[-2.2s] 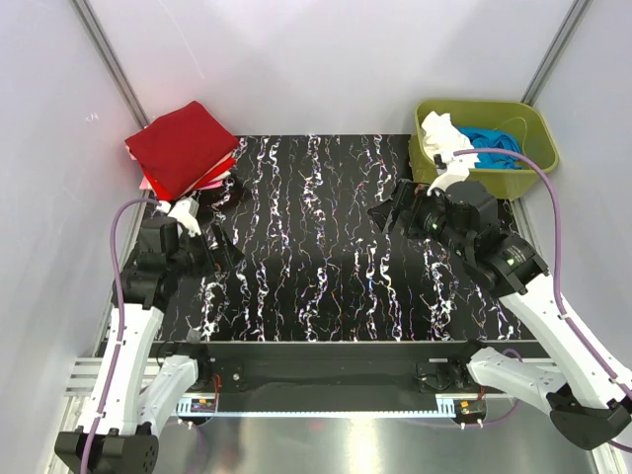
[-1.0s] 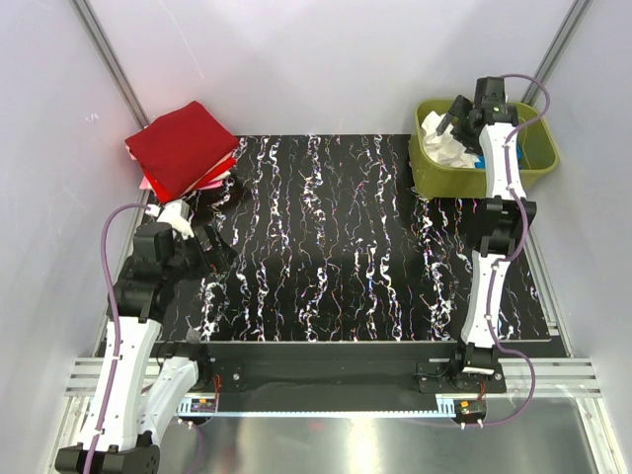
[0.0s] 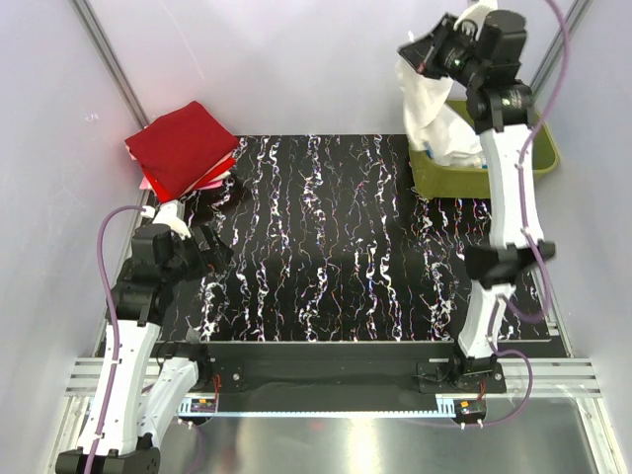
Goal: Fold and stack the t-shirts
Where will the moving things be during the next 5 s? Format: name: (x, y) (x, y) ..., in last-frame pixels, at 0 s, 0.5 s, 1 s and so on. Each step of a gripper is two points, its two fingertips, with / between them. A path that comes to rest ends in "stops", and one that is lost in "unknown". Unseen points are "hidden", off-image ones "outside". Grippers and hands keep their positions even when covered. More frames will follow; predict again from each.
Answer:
white t-shirt with robot arm print: (436, 118) (419, 166) (419, 215) (419, 215) (411, 208) (345, 170) (297, 201) (296, 246) stops
robot's left gripper: (200, 261)/(232, 251) (200, 261)/(232, 251) (200, 261)/(232, 251) (200, 261)/(232, 251) (200, 261)/(231, 251) (199, 261)/(231, 251) (201, 261)/(233, 251) (221, 269)/(254, 263) (216, 271)/(250, 264) stops
robot's right gripper: (404, 49)/(404, 49) (418, 138)/(446, 151) (428, 206)/(458, 222) (427, 179)/(457, 191) (427, 176)/(430, 177) (348, 104)/(351, 103) (392, 234)/(418, 250) (341, 236)/(368, 240) (282, 244)/(307, 239) (290, 247)/(314, 242) (303, 241)/(303, 241)

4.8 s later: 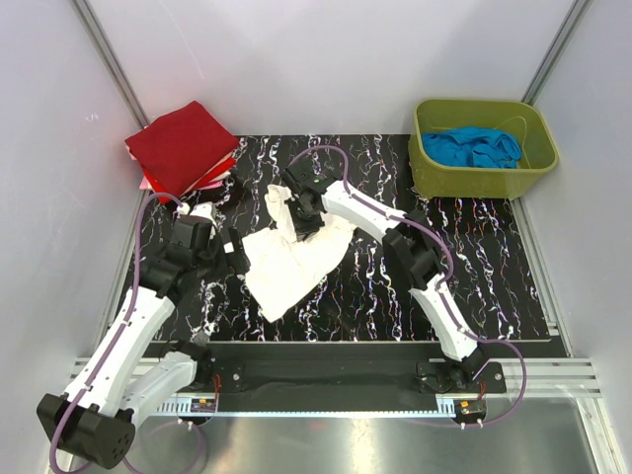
white t-shirt with robot arm print: (296, 246) (297, 247) (312, 249) (310, 250) (312, 249) (331, 246) (332, 252) (332, 252) (332, 252) (332, 252) (335, 242)
robot's left gripper: (215, 270)/(248, 262) (216, 270)/(249, 263) (264, 309)/(296, 308) (259, 319)/(292, 315) (279, 309)/(279, 309) (243, 247)/(251, 243) (229, 288)/(256, 273) (234, 275)/(251, 264) (235, 270)/(253, 258) (242, 270)/(252, 262) (240, 235)/(240, 235)
robot's right gripper: (300, 240)/(302, 239) (315, 221)/(315, 221) (382, 197)/(382, 197) (396, 216)/(396, 216) (401, 222)/(401, 222) (435, 184)/(435, 184) (423, 203)/(423, 203) (419, 207)/(419, 207) stops

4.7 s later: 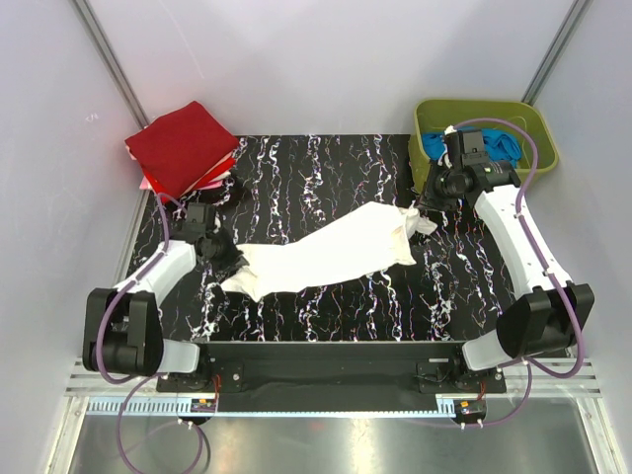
white t-shirt with robot arm print: (332, 252) (338, 234) (337, 232) (326, 254) (300, 250) (275, 228) (275, 228) (275, 228) (292, 238) (316, 253) (320, 257)
robot's left gripper: (247, 263)/(247, 263) (230, 213)/(230, 213) (167, 202)/(167, 202) (174, 179)/(174, 179) (200, 217)/(225, 197) (203, 258)/(229, 239) (202, 263)/(230, 245) (202, 270)/(230, 254) (205, 276)/(233, 260) (222, 280)/(252, 267) (219, 266)/(247, 249)
robot's right gripper: (417, 205)/(417, 205) (433, 181)/(433, 181) (615, 215)/(615, 215) (557, 100)/(557, 100) (374, 179)/(403, 186) (364, 181)/(395, 189) (350, 247)/(375, 253) (350, 261)/(360, 263) (375, 259)/(375, 259) (407, 274)/(437, 292) (380, 272)/(411, 285)

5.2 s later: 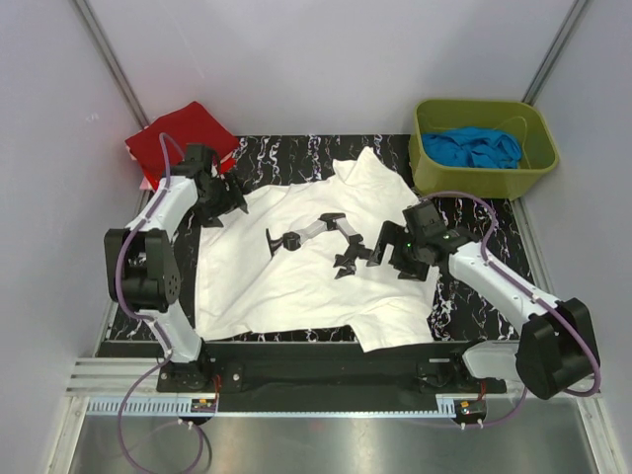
robot's left gripper: (223, 225)/(246, 212) (231, 203)/(243, 196) (246, 196)/(253, 193) (246, 183)/(254, 179) (236, 192)/(257, 183) (222, 253)/(253, 239) (216, 284)/(247, 271) (216, 284)/(248, 272) (216, 284)/(248, 272) (210, 308)/(243, 294) (234, 348)/(268, 340)
robot's right gripper: (369, 264)/(398, 275) (354, 274)/(379, 281) (349, 274)/(372, 280) (349, 275)/(371, 281) (350, 275)/(371, 281) (371, 263)/(398, 274) (397, 325)/(422, 343) (395, 327)/(418, 342) (398, 326)/(398, 326) (415, 273)/(415, 273) (429, 277)/(429, 277)

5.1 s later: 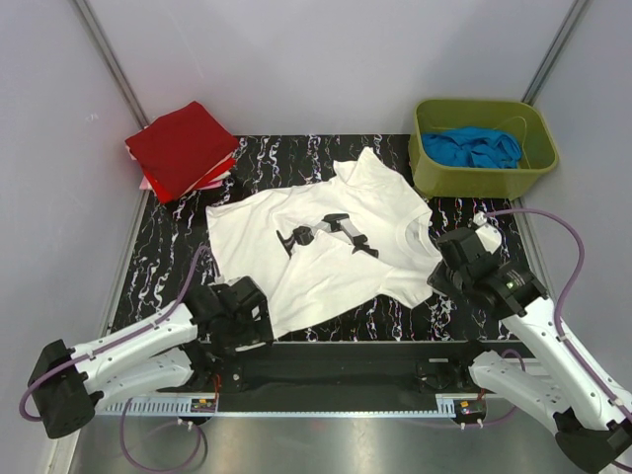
white t-shirt with robot arm print: (318, 246) (318, 247) (318, 247) (330, 255) (326, 259) (333, 249) stops
robot's left gripper: (237, 351)/(271, 342) (238, 354)/(261, 345) (249, 338)/(249, 338) (229, 314)/(229, 314) (225, 316)/(225, 316) (228, 296)/(228, 296) (223, 295)/(223, 295) (219, 301)/(219, 301) (210, 297)/(223, 291) (211, 280)/(241, 264) (230, 287)/(259, 273)
robot's right gripper: (431, 278)/(431, 278) (431, 281)/(431, 281) (432, 282)/(432, 282) (425, 307)/(425, 307) (417, 306)/(417, 306) (407, 267)/(407, 267) (402, 251)/(402, 251) (400, 240)/(400, 240) (389, 229)/(413, 234) (392, 244)/(407, 250) (387, 257)/(391, 260)

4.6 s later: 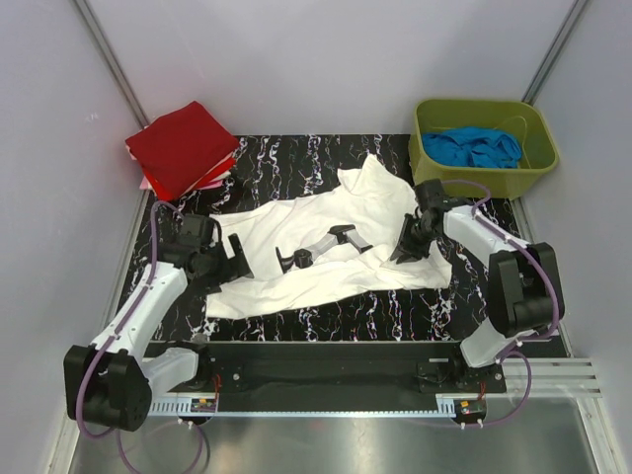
white t-shirt with robot arm print: (331, 246) (331, 246) (331, 246) (331, 246) (331, 246) (330, 246) (330, 246) (330, 243) (331, 246) (329, 260) (329, 263)
robot's left gripper: (222, 289)/(252, 275) (230, 286)/(259, 272) (231, 286)/(260, 273) (230, 291)/(257, 272) (223, 323)/(245, 298) (221, 324)/(243, 299) (215, 323)/(232, 302) (221, 299)/(221, 299) (207, 292)/(207, 292) (185, 310)/(209, 281) (208, 261)/(222, 251)
robot's right gripper: (392, 258)/(397, 261) (384, 251)/(389, 253) (361, 192)/(370, 198) (404, 240)/(425, 253) (442, 272)/(455, 290) (436, 275)/(436, 275) (438, 266)/(438, 266) (438, 268)/(438, 268) (453, 268)/(453, 268) (451, 251)/(469, 279) (414, 236)/(436, 256)

